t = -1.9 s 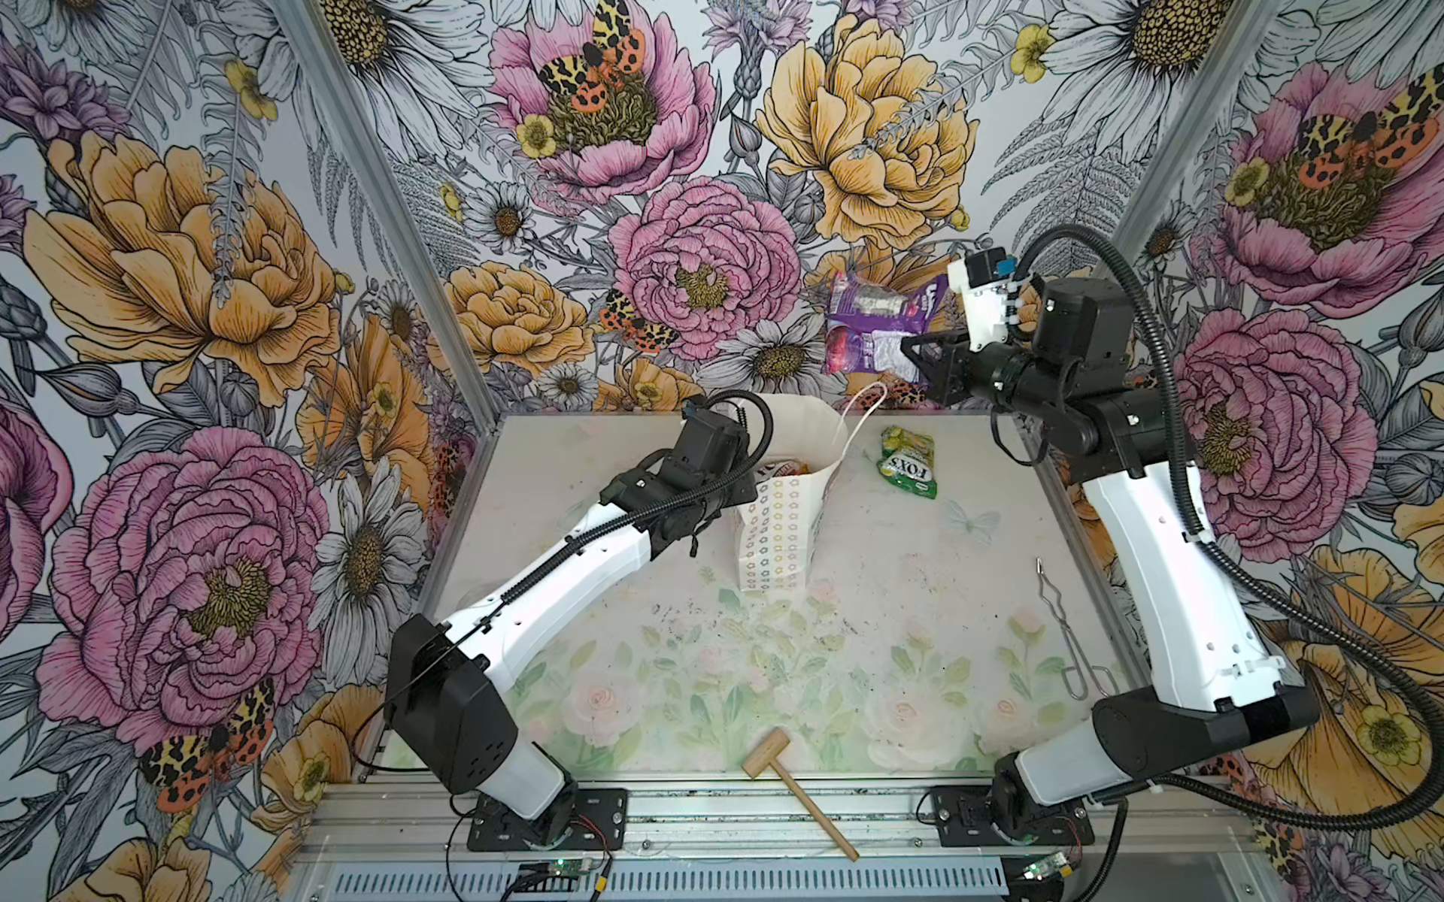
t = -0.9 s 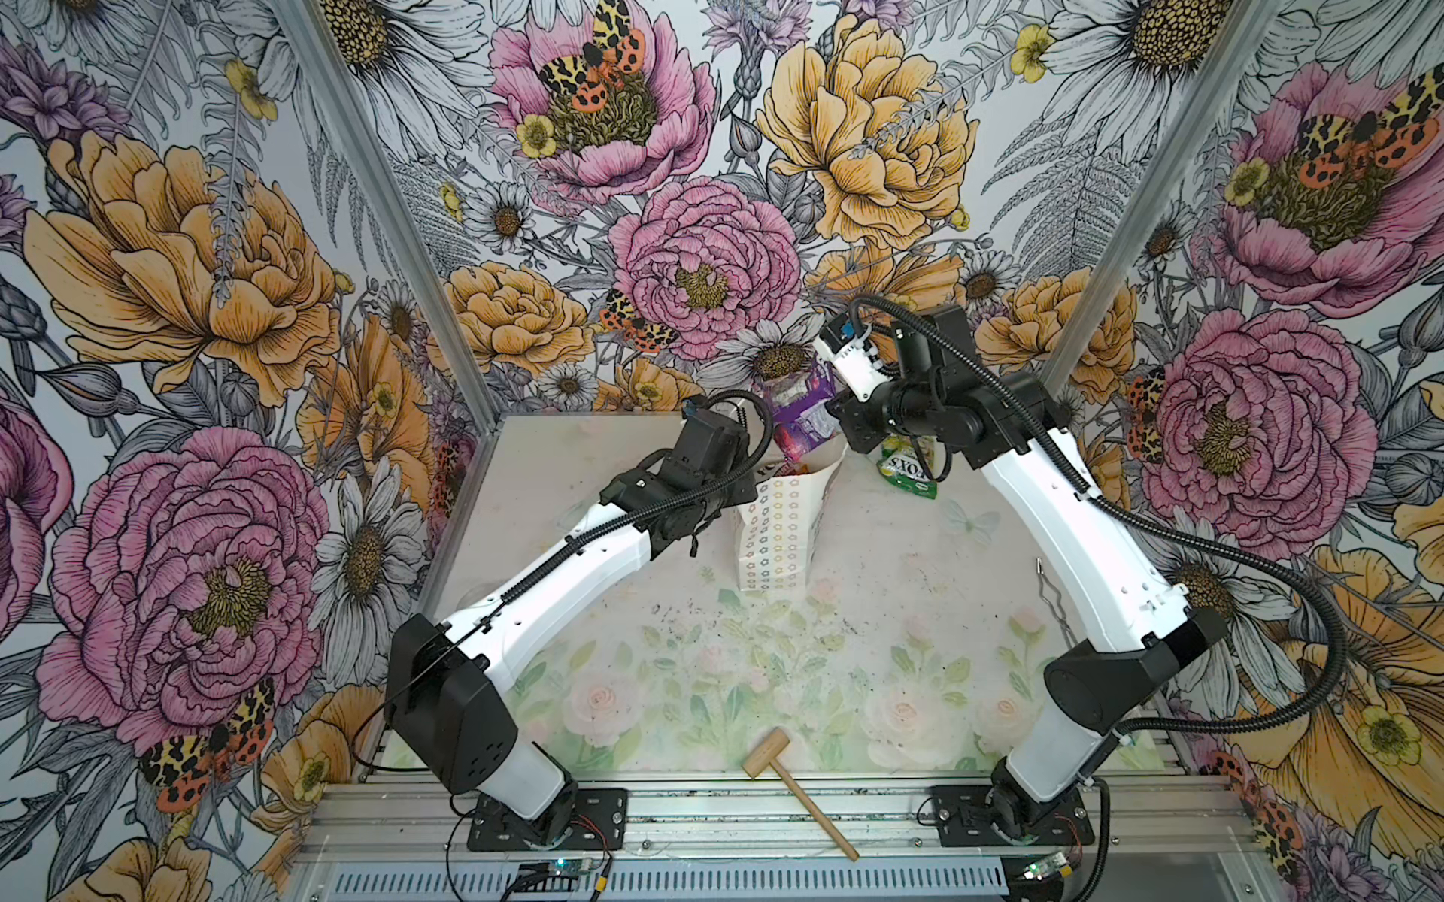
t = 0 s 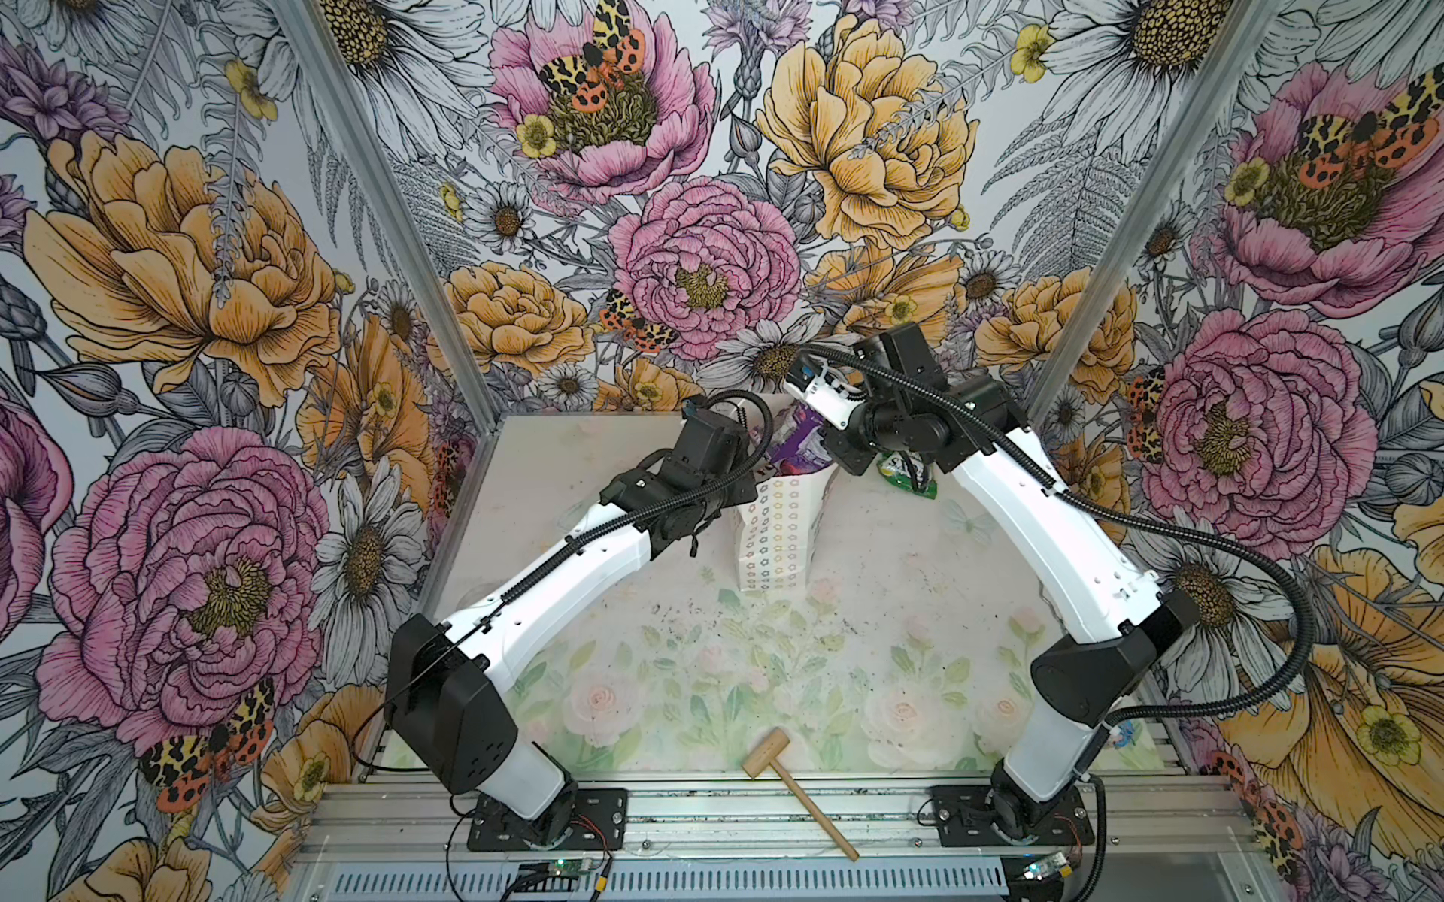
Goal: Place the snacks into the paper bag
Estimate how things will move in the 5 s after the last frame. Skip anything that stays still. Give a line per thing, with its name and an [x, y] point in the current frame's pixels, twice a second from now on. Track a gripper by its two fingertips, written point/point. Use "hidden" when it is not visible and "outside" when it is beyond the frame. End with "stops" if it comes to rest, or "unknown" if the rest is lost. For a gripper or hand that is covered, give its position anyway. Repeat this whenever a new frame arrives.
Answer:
purple snack packet: [799, 446] [792, 462] [791, 471] [789, 478] stops
robot's right gripper: [823, 432]/[825, 430] [816, 453]/[818, 451] [815, 481]/[816, 478] [814, 487]/[815, 484] [809, 484]/[810, 481] [809, 473]/[809, 470] [799, 478]/[800, 475] [797, 484]/[797, 479] [801, 476]/[803, 461] [855, 439]/[863, 419] [925, 347]/[947, 336]

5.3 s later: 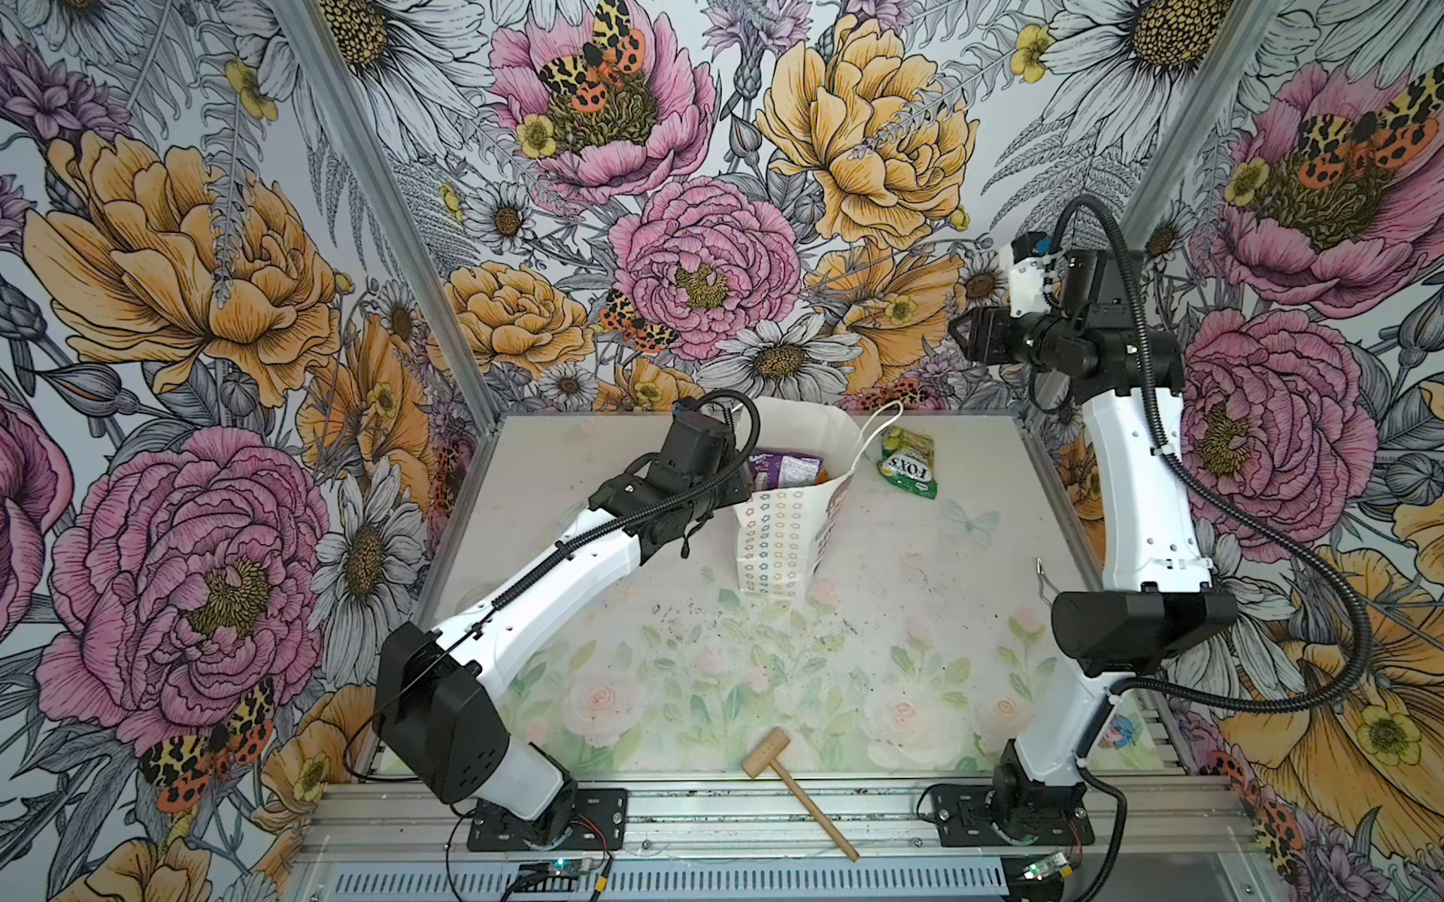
green and yellow candy packet: [907, 462] [907, 462] [907, 462] [907, 462] [907, 462] [907, 462] [907, 465] [908, 462] [909, 458] [910, 449] [913, 428]
robot's right gripper: [954, 326]/[990, 325] [956, 353]/[1004, 374] [928, 402]/[972, 426] [913, 429]/[955, 453] [902, 441]/[943, 465] [895, 446]/[936, 470] [894, 455]/[933, 477] [902, 460]/[929, 474] [910, 464]/[918, 469] [910, 466]/[919, 471] [913, 440]/[922, 444]

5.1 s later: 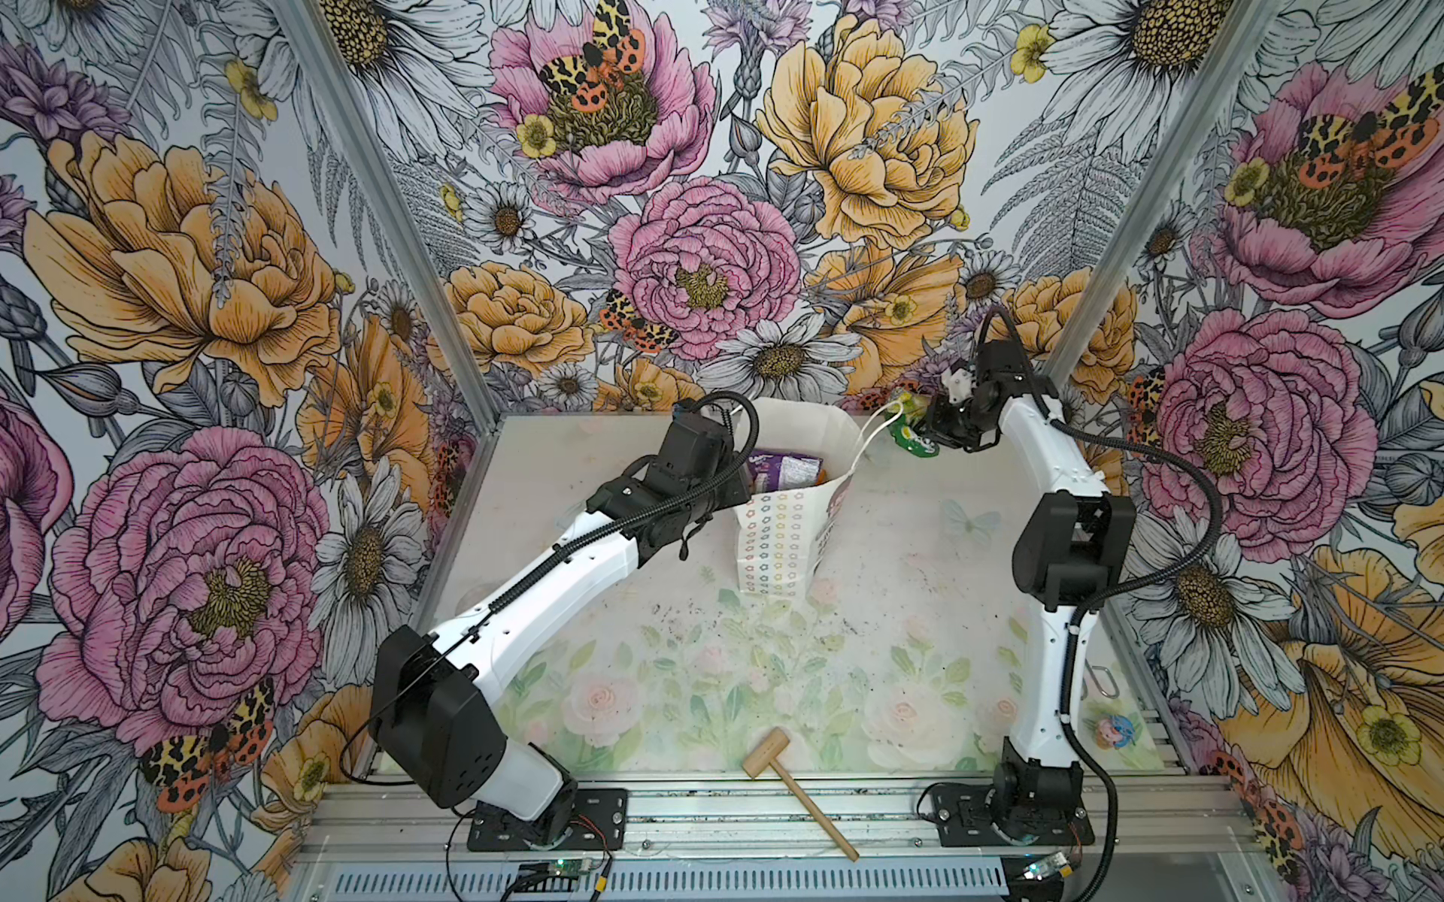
green and yellow candy packet: [914, 424] [923, 372] [893, 340] [860, 325] [825, 378] [811, 407] [803, 414] [795, 420] stops
robot's right gripper: [916, 431]/[924, 435] [929, 383]/[938, 386] [910, 332]/[920, 331] [873, 343]/[883, 344] [826, 400]/[837, 402] [818, 428]/[829, 430] [803, 444]/[814, 445] [801, 432]/[812, 433] [798, 427]/[809, 428] [798, 425]/[809, 426] [788, 421]/[812, 423]

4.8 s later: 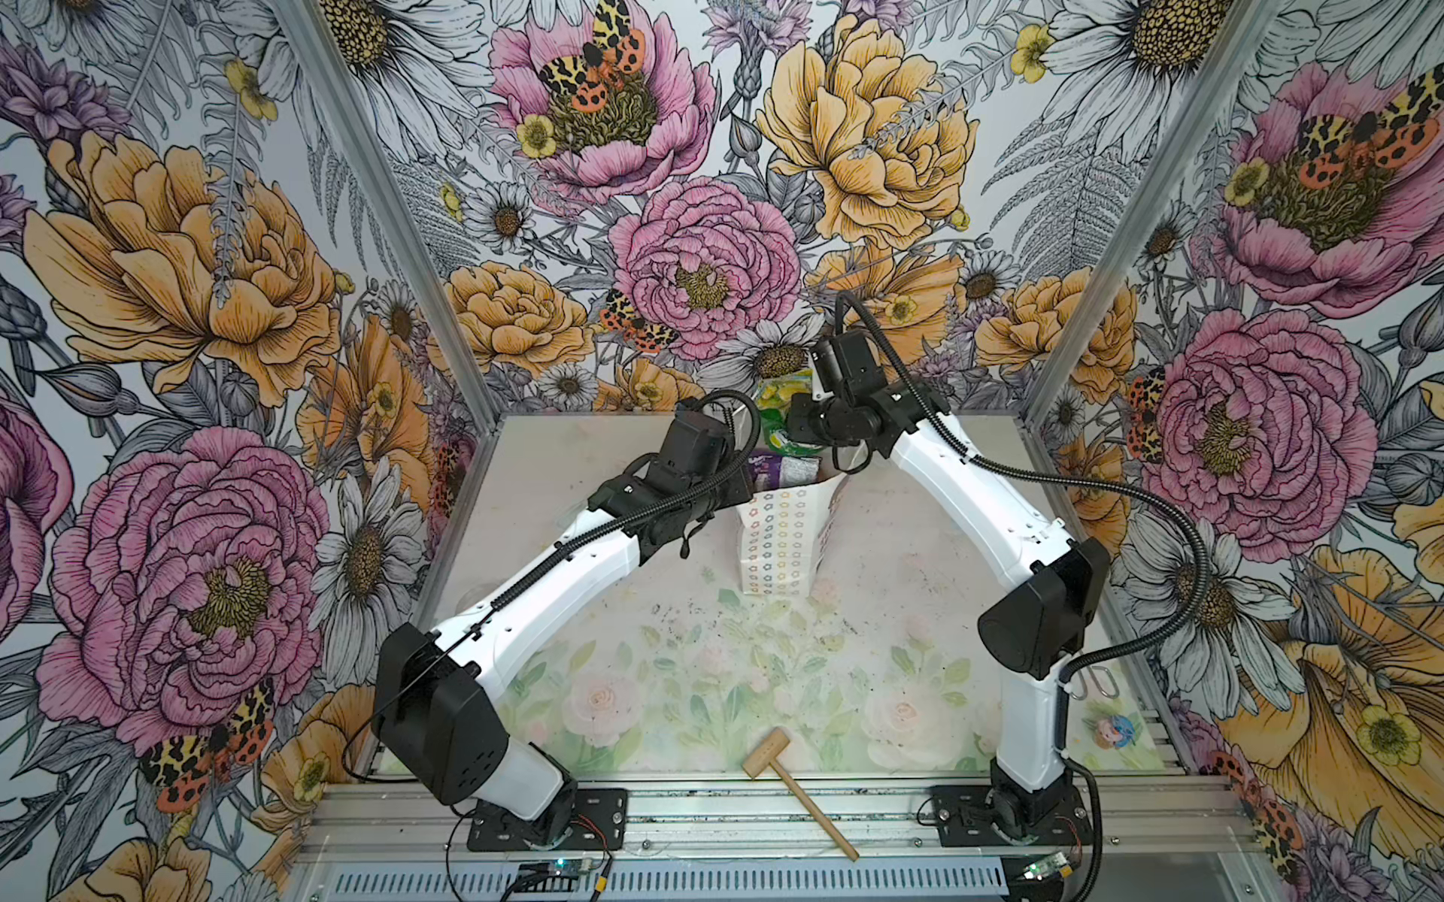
green and yellow candy packet: [787, 424] [785, 428] [783, 442] [778, 458] stops
robot's left gripper: [738, 472]/[738, 472] [738, 472]/[738, 472] [739, 473]/[740, 473] [734, 470]/[750, 466] [722, 461]/[751, 453] [681, 456]/[739, 451] [555, 471]/[623, 461] [539, 496]/[613, 491] [523, 507]/[594, 505] [522, 517]/[588, 514] [524, 535]/[586, 530]
robot's right gripper: [791, 421]/[812, 423] [780, 424]/[807, 427] [762, 435]/[800, 439] [767, 419]/[805, 423] [762, 415]/[799, 419] [831, 363]/[869, 366] [1014, 364]/[1095, 369] [991, 457]/[1068, 460] [962, 505]/[1026, 511] [942, 525]/[1001, 528] [938, 525]/[995, 530]

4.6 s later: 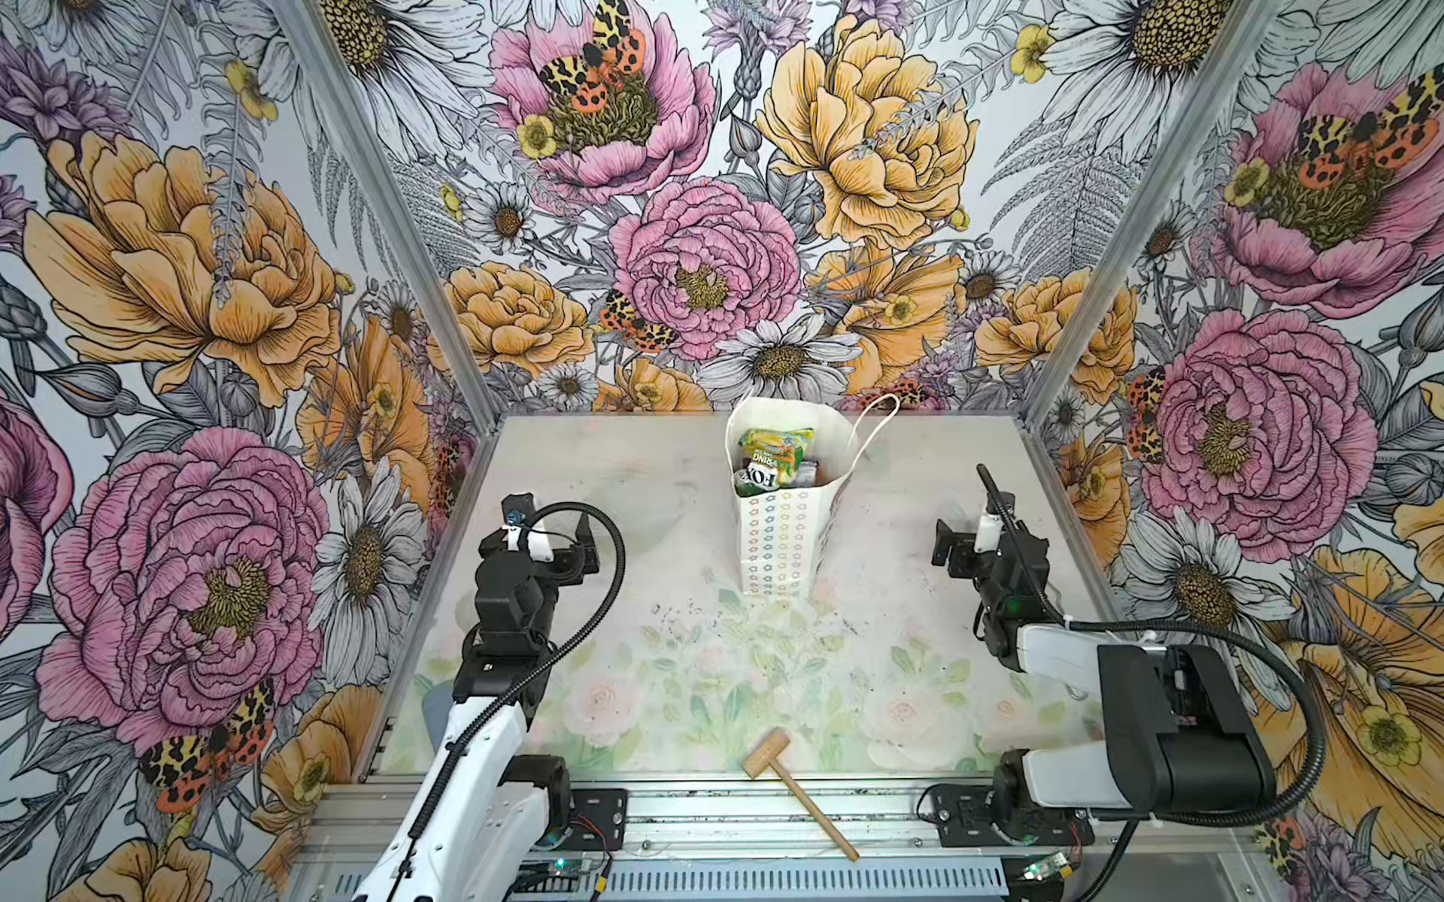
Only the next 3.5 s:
robot's left gripper: [518, 519]/[583, 515] [526, 530]/[587, 525] [533, 532]/[590, 526] [543, 517]/[598, 515] stops

